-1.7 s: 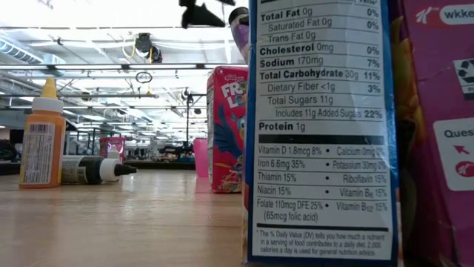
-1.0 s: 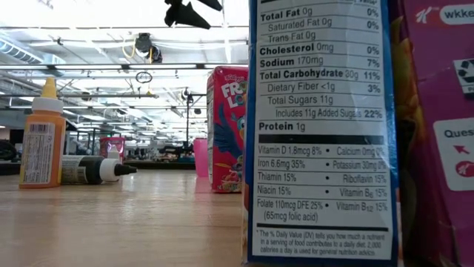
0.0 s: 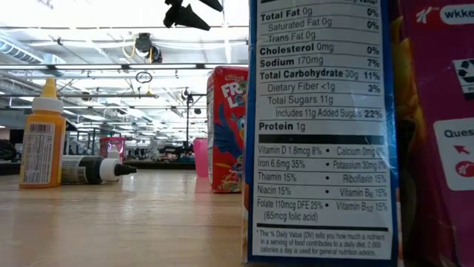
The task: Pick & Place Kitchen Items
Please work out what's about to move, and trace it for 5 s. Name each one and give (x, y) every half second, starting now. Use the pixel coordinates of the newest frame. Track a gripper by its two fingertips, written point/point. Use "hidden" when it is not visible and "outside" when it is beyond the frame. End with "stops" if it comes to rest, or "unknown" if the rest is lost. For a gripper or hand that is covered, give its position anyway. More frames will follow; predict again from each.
robot's left gripper: (210, 29)/(221, 11) (210, 29)/(221, 11) (210, 29)/(221, 11) (199, 41)/(211, 27) (162, 66)/(183, 57) (111, 93)/(141, 92) (102, 119)/(133, 118) (99, 133)/(129, 131) (95, 140)/(124, 139) (100, 149)/(128, 149) (107, 149)/(125, 149)
robot's right gripper: (267, 125)/(274, 128) (271, 131)/(279, 134) (269, 130)/(281, 134) (264, 111)/(274, 117) (250, 74)/(258, 84) (239, 58)/(245, 71) (236, 50)/(241, 65) (236, 51)/(241, 65) stops

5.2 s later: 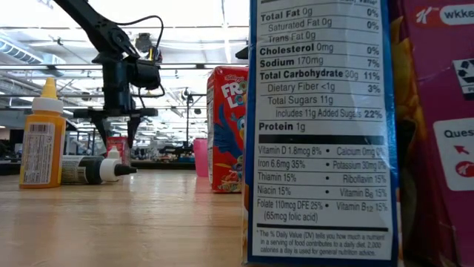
small red spice tin: (118, 152) (150, 126) (188, 73) (213, 46) (217, 35) (223, 30) (227, 46) (242, 72) hidden hidden hidden
robot's left gripper: (112, 149)/(130, 148) (147, 119)/(161, 115) (186, 68)/(190, 60) (212, 43)/(213, 34) (219, 30)/(218, 18) (219, 33)/(222, 17) (210, 41)/(219, 33) (198, 45)/(212, 43) (200, 45)/(214, 42) (200, 46)/(214, 42) (206, 42)/(221, 36)
robot's right gripper: (237, 57)/(242, 70) (237, 58)/(242, 73) (236, 55)/(240, 70) (230, 35)/(231, 51) (228, 27)/(228, 44) (227, 32)/(228, 45) (229, 41)/(231, 53) (238, 67)/(241, 77) (260, 93)/(266, 98) (273, 104)/(280, 106) (273, 123)/(280, 124)

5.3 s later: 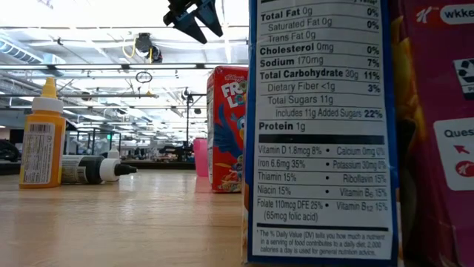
robot's right gripper: (271, 131)/(278, 132) (270, 133)/(279, 133) (266, 126)/(276, 126) (268, 109)/(276, 111) (248, 65)/(249, 74) (274, 33)/(264, 53) (288, 57)/(279, 75) (290, 64)/(280, 81) (294, 74)/(285, 91) (291, 75)/(279, 100) (283, 72)/(272, 98)

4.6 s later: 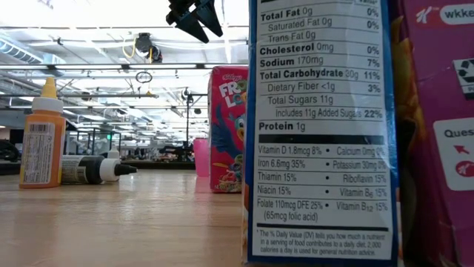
robot's right gripper: (290, 72)/(277, 99) (281, 77)/(271, 104) (271, 81)/(264, 101) (275, 97)/(272, 105) (267, 91)/(266, 96) (265, 62)/(264, 67) (276, 57)/(277, 60) (292, 85)/(294, 87) (293, 110)/(296, 111) (293, 116)/(298, 117) (289, 115)/(301, 118)

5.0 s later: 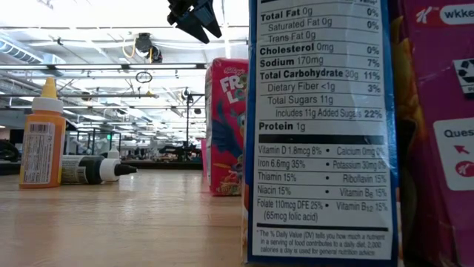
red Froot Loops cereal box: (247, 127) (247, 127) (247, 127) (247, 127) (247, 127) (244, 127) (245, 127) (246, 127) (246, 127) (240, 128) (262, 116)
robot's left gripper: (209, 42)/(220, 37) (208, 43)/(220, 37) (208, 43)/(220, 38) (208, 43)/(220, 38) (208, 43)/(220, 37) (207, 44)/(220, 38) (207, 45)/(220, 38) (206, 45)/(220, 38) (206, 52)/(221, 45) (208, 59)/(221, 52) (207, 60)/(221, 51)
robot's right gripper: (289, 115)/(301, 118) (271, 66)/(280, 77) (264, 3)/(263, 27) outside outside/(278, 18) (284, 61)/(272, 82) (278, 59)/(267, 81) (281, 57)/(267, 80) (276, 76)/(262, 96) (238, 109)/(239, 122) (261, 96)/(259, 104)

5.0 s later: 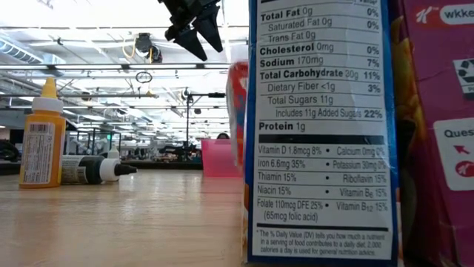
red Froot Loops cereal box: (262, 116) (268, 116) (273, 116) hidden hidden hidden hidden hidden hidden hidden hidden
robot's right gripper: (261, 96)/(259, 104) (254, 80)/(257, 85) (259, 95)/(263, 99) (275, 110)/(280, 112) (279, 115)/(285, 117) (279, 126)/(286, 127) (277, 127)/(286, 128) (274, 127)/(286, 129) (269, 116)/(281, 118) (271, 76)/(281, 80) (277, 34)/(277, 52)

